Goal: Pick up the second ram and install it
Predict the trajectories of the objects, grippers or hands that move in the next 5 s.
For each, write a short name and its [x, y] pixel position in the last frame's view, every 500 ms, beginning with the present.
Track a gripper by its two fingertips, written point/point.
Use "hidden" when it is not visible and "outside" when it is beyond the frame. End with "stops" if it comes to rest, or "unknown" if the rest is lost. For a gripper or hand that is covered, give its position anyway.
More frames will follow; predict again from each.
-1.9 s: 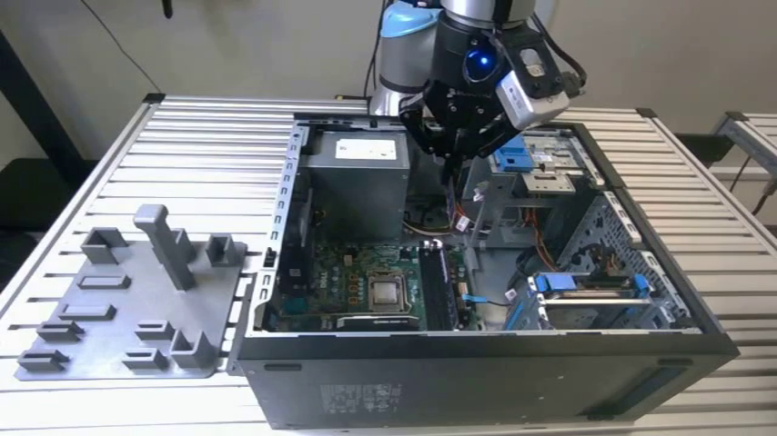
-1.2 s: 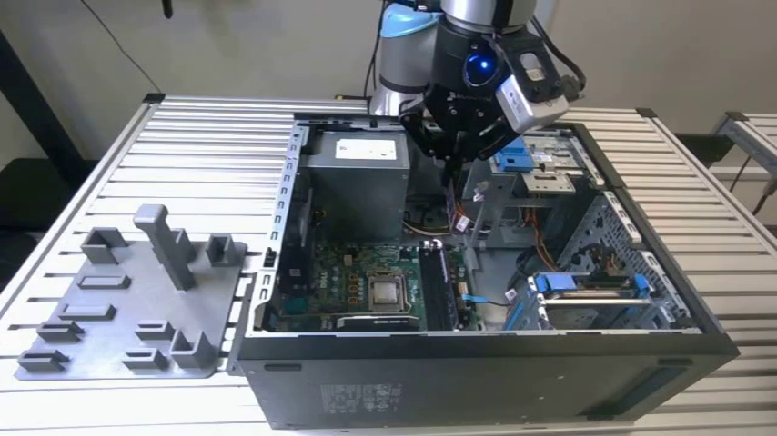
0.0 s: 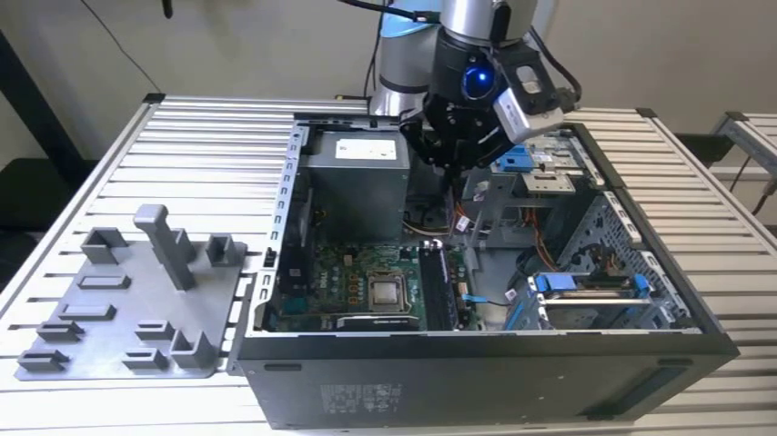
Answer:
RAM stick: [449, 208] [448, 214] [448, 220] [448, 226] [448, 232] [448, 237] [446, 243] [445, 248] [443, 252] [443, 256] [442, 259]
gripper: [451, 188]/[448, 187] [450, 194]/[446, 194] [451, 198]/[448, 198] [452, 202]/[449, 202] [451, 208]/[447, 208] [451, 219]/[448, 219] [450, 229]/[446, 229] [448, 233]/[444, 233] [445, 238]/[442, 238] [444, 239]/[441, 239] [443, 244]/[440, 244]

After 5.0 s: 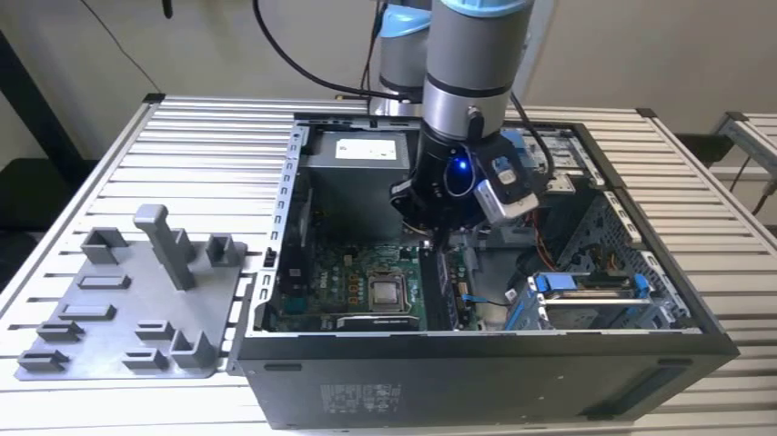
RAM stick: [442, 259] [439, 262] [438, 264] [437, 266] [437, 269] [437, 271] [437, 273] [437, 275] stops
gripper: [443, 244]/[440, 244] [440, 248]/[437, 248] [439, 252]/[435, 252] [437, 253]/[434, 253] [437, 254]/[434, 254] [437, 259]/[434, 258] [437, 263]/[434, 263] [436, 267]/[433, 267] stops

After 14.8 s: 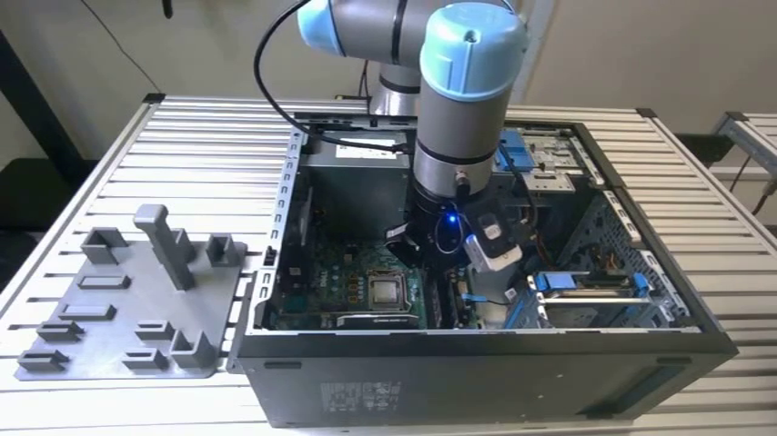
gripper: [441, 278]/[432, 278] [443, 268]/[434, 268] [445, 262]/[435, 262] [440, 262]/[440, 262] stops

